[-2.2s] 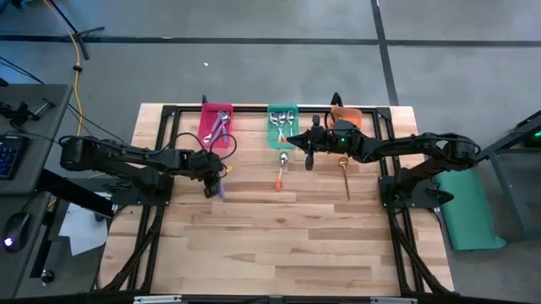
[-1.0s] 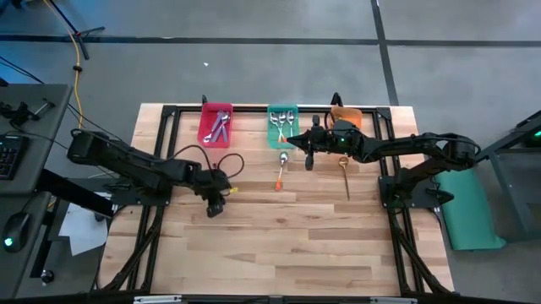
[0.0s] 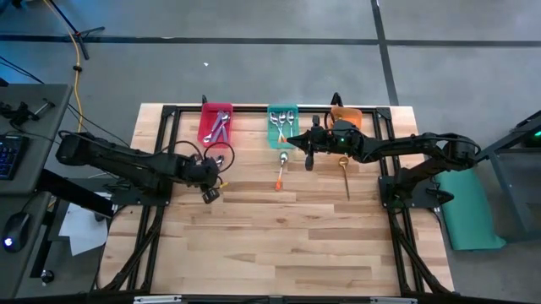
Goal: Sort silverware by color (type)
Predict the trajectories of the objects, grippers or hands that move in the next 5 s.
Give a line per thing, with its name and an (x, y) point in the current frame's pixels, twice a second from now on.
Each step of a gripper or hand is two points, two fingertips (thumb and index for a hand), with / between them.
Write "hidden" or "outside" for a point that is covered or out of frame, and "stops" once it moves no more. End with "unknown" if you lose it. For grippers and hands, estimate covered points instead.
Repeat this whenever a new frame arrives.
purple-handled spoon: (213, 176) (212, 174) (211, 173) (212, 165) (215, 147) (218, 129) stops
robot's left gripper: (213, 178)/(215, 181) (211, 163)/(216, 170) (211, 166)/(215, 172) (214, 170)/(215, 171) (217, 161)/(217, 161) (223, 125)/(223, 125) (221, 119)/(221, 119) (222, 119)/(222, 119) (216, 115)/(218, 116) (230, 121)/(230, 121) (232, 154)/(232, 154)
robot's right gripper: (287, 140)/(287, 140) (287, 140)/(287, 140) (287, 140)/(287, 140) (287, 140)/(287, 140) (287, 140)/(287, 140) (287, 141)/(287, 141) (287, 141)/(287, 141) (287, 142)/(287, 142) (287, 142)/(287, 142) (289, 138)/(289, 138) (292, 156)/(292, 156)

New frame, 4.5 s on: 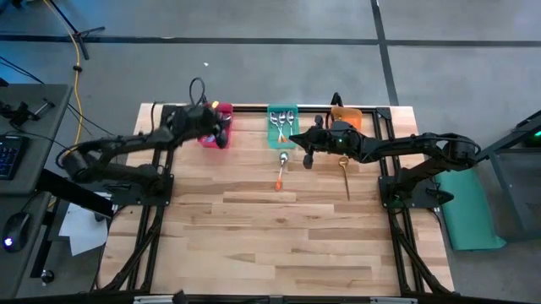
gold spoon: (345, 177) (345, 177) (345, 177) (345, 177) (346, 177) (342, 174) (340, 155) (341, 137) (341, 130) stops
robot's left gripper: (230, 121)/(230, 121) (232, 154)/(232, 154) (235, 170)/(235, 170) (235, 167)/(235, 167) (234, 167)/(234, 167) (234, 165)/(234, 165) (230, 164)/(230, 164) (223, 162)/(223, 162) (219, 161)/(219, 161) (216, 158)/(216, 158) (212, 157)/(212, 157)
robot's right gripper: (289, 138)/(289, 138) (292, 156)/(292, 156) (318, 168)/(321, 166) (338, 170)/(345, 167) (342, 170)/(346, 169) (335, 171)/(335, 171) (322, 156)/(322, 156) (341, 115)/(341, 115) (343, 121)/(343, 121) (339, 123)/(339, 123) (336, 118)/(342, 116)

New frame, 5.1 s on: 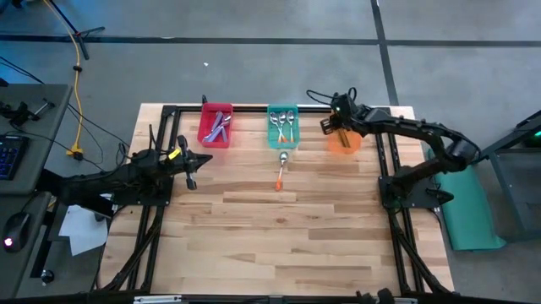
silver spoon with orange handle tip: (281, 171) (281, 171) (281, 171) (281, 171) (283, 172) (280, 157) (282, 129) stops
robot's right gripper: (333, 118)/(339, 116) (299, 145)/(304, 142) (283, 168)/(291, 164) (277, 168)/(284, 164) (282, 168)/(282, 168) (278, 167)/(278, 167) (281, 121)/(281, 121) (281, 122)/(281, 122) (282, 122)/(282, 122) (282, 123)/(282, 123) (277, 119)/(280, 117)

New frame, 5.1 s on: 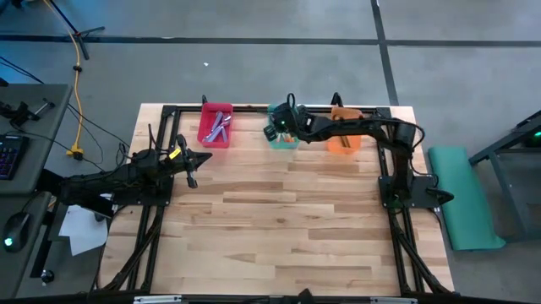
human hand: outside outside outside outside outside outside outside outside outside (30, 263)/(13, 249) (29, 243)/(15, 230)
robot's right gripper: (276, 118)/(277, 117) (258, 139)/(258, 139) (256, 160)/(256, 160) (295, 165)/(295, 165) (323, 159)/(323, 159) (332, 153)/(332, 153) (341, 149)/(341, 149) (344, 147)/(344, 147) stops

